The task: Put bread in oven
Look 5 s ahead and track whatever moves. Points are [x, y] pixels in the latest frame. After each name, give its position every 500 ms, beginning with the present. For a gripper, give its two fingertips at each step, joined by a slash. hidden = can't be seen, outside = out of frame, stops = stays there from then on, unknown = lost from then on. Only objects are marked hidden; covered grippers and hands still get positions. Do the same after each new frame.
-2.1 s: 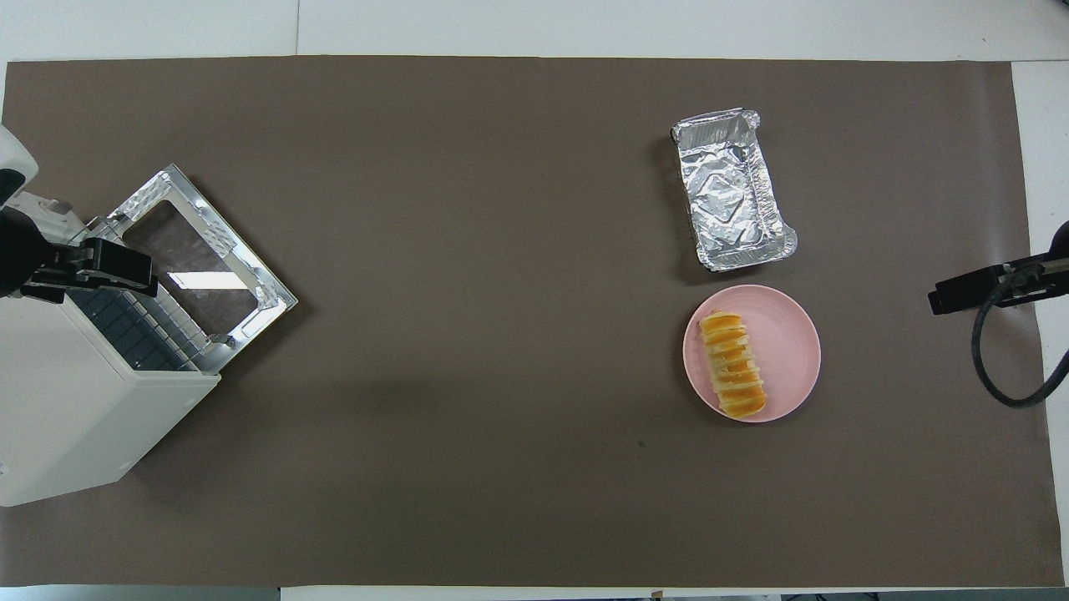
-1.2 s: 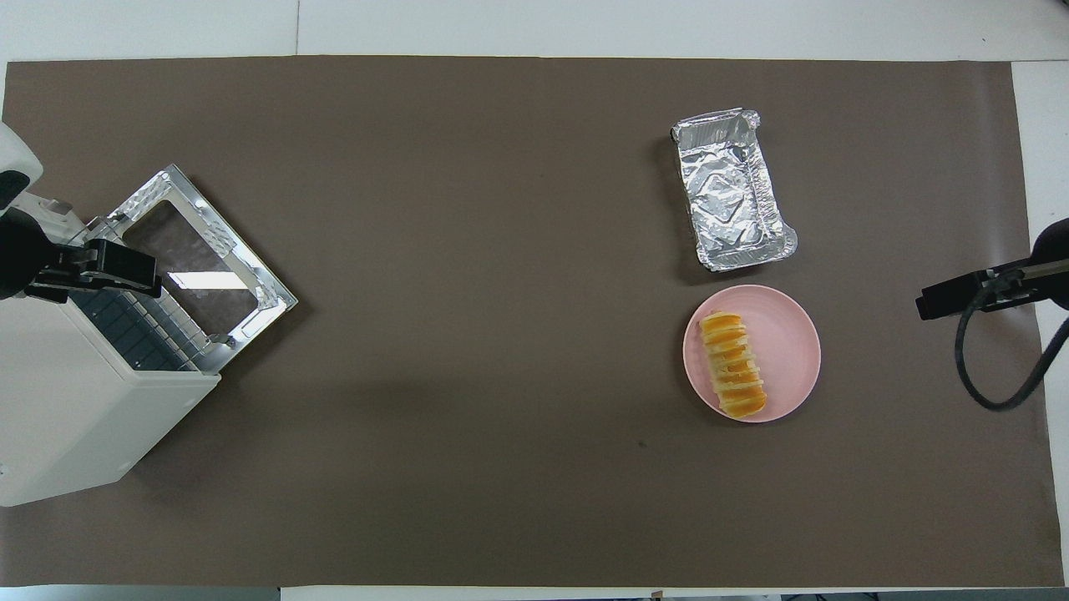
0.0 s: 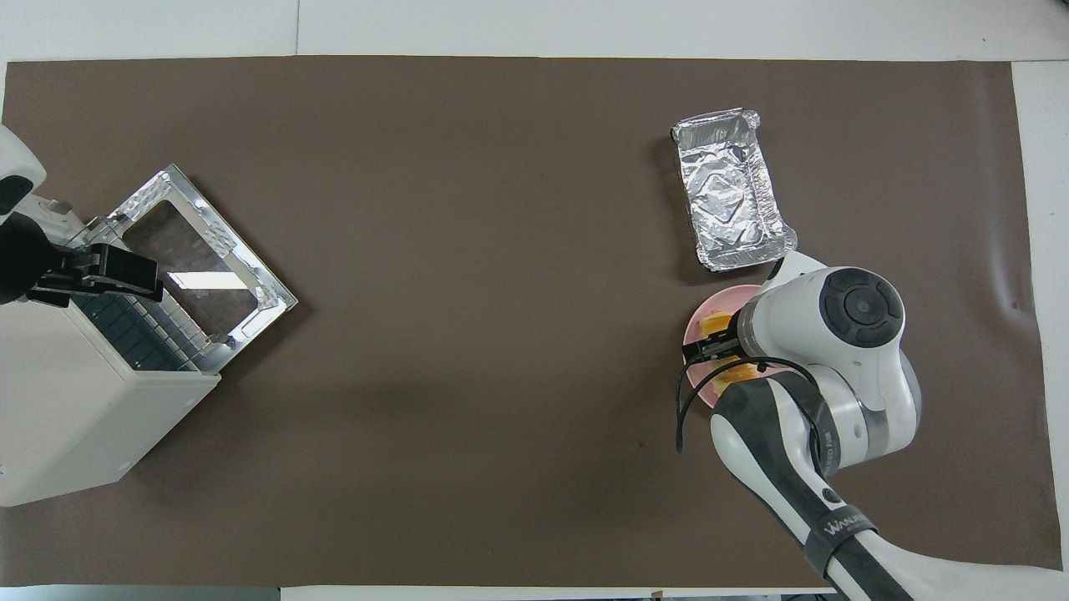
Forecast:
golden ridged bread: [732, 364] [732, 362] [733, 359] [765, 312] [757, 222] [730, 193] [726, 194] [723, 196] stops
robot's right gripper: [754, 331]/[698, 349] [751, 331]/[698, 348] [734, 332]/[715, 338] [759, 290]/[750, 293] [757, 194]/[748, 196] [727, 165]/[719, 168] [728, 167]/[705, 174] [780, 163]/[723, 182] [793, 155]/[741, 179] [776, 168]/[754, 179] [762, 173]/[761, 174]

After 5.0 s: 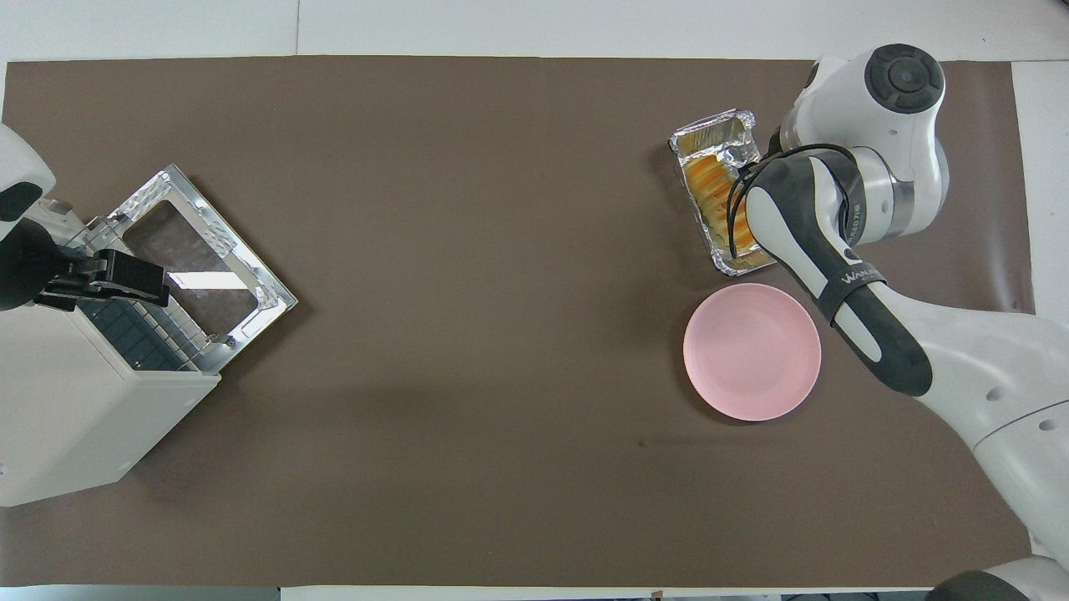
golden ridged bread: [722, 202] [700, 223] [515, 272] [461, 312] stops
aluminium foil tray: [733, 192] [711, 213] [518, 265] [464, 309] [472, 316] [473, 317] [473, 317] [473, 317] [473, 317] [473, 317] [463, 311]
robot's left gripper: [157, 294]/[69, 299] [158, 293]/[71, 299] [157, 293]/[70, 299] [157, 286]/[70, 294] [158, 286]/[71, 294] [161, 288]/[74, 296] [293, 261]/[214, 274] [506, 276]/[439, 286] [539, 320]/[485, 326] [530, 328]/[501, 332] [513, 329]/[512, 329]
robot's right gripper: [762, 172]/[761, 173] [745, 186]/[744, 186] [577, 246]/[576, 246] [509, 296]/[508, 296] [523, 300]/[504, 301] [635, 255]/[569, 256] [806, 212]/[736, 229] [933, 245]/[853, 265] [974, 288]/[887, 308] [974, 282]/[889, 299] [972, 282]/[888, 298]

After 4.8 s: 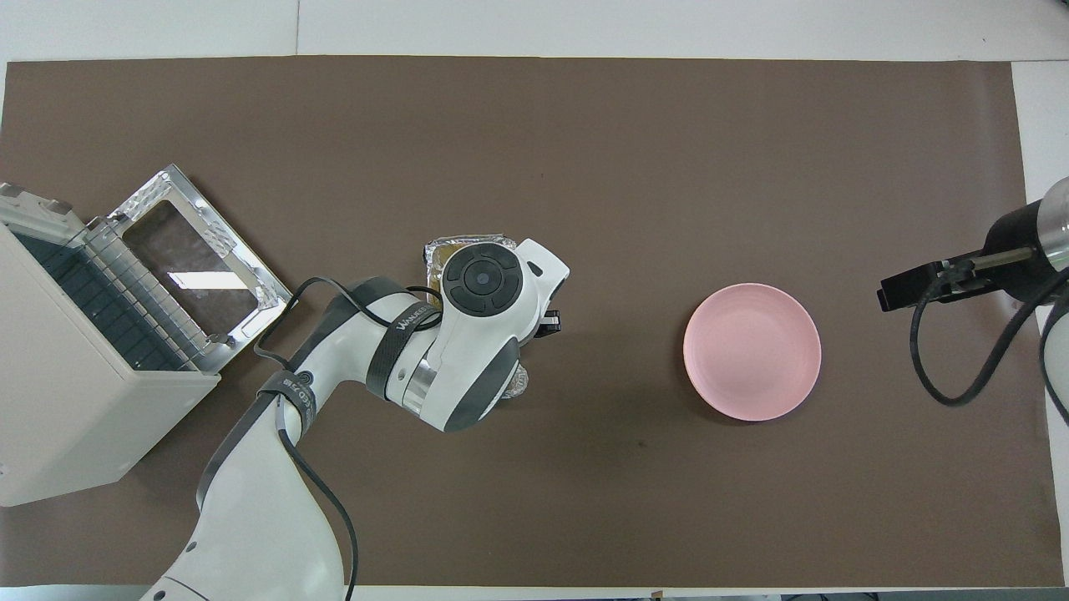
golden ridged bread: [469, 321] [456, 313] [273, 269] [189, 276] [125, 287] [101, 298] stops
aluminium foil tray: [473, 317] [451, 303] [269, 266] [185, 273] [122, 281] [100, 288] stops
robot's left gripper: [522, 331]/[506, 333] [498, 308]/[497, 308] [320, 239]/[319, 239] [224, 241]/[223, 242] [166, 255]/[165, 256] [149, 276]/[147, 277] [153, 277]/[152, 278] [147, 282]/[146, 283] [165, 260]/[120, 288] [142, 223]/[75, 262] [111, 254]/[27, 285]

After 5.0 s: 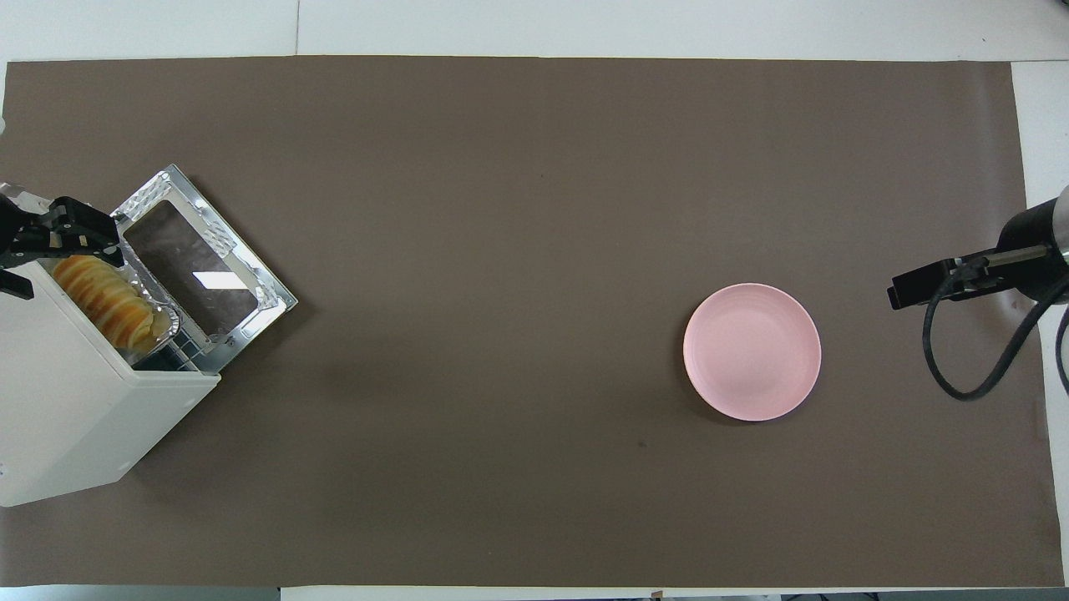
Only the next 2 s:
robot's left gripper: [112, 258]/[27, 288] [138, 292]/[47, 310] [131, 301]/[40, 314] [157, 305]/[66, 312] [158, 298]/[67, 304]

